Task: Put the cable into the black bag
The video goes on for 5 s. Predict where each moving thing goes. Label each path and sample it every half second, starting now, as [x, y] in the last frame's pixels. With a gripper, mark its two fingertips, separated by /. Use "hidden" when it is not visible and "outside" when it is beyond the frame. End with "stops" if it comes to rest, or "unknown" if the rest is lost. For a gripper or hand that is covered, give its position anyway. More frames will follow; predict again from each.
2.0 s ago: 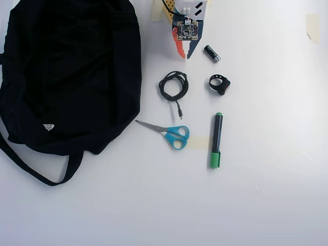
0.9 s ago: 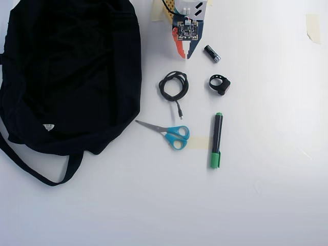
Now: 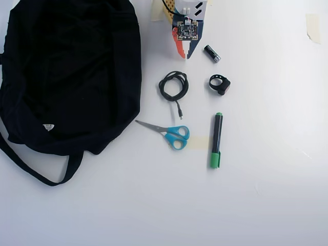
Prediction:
gripper: [190, 57]/[190, 57] [192, 72]/[192, 72] [203, 91]/[203, 91] [203, 129]/[203, 129] [205, 144]/[205, 144] [205, 144]/[205, 144] [203, 142]/[203, 142] [198, 109]/[198, 109] [200, 84]/[200, 84] [200, 83]/[200, 83] [205, 80]/[204, 80]

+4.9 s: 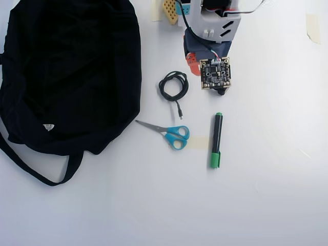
coiled black cable: [174, 89] [174, 89] [174, 89] [174, 89] [174, 89] [174, 89] [174, 89] [175, 89] [183, 87] [190, 84] [193, 83]
gripper: [205, 81]/[205, 81] [201, 76]/[201, 76] [185, 75]/[176, 84] [183, 85]/[173, 94] [183, 88]/[171, 100] [183, 91]/[170, 104] [182, 96]/[170, 108] [182, 96]/[173, 105] [182, 96]/[181, 97] [185, 95]/[184, 95] [185, 91]/[185, 92]

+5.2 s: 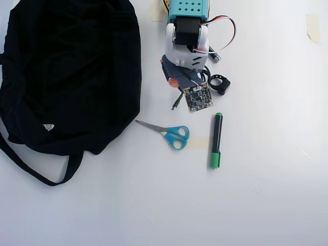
coiled black cable: [193, 83] [192, 92] [176, 93] [160, 94] [118, 74] [77, 45] [74, 40] [77, 47] stops
gripper: [186, 92]/[185, 92] [185, 96]/[184, 97] [182, 105]/[182, 105] [163, 101]/[162, 101] [115, 81]/[115, 81] [58, 28]/[57, 27] [72, 45]/[59, 34] [163, 71]/[163, 71] [189, 61]/[189, 61] stops

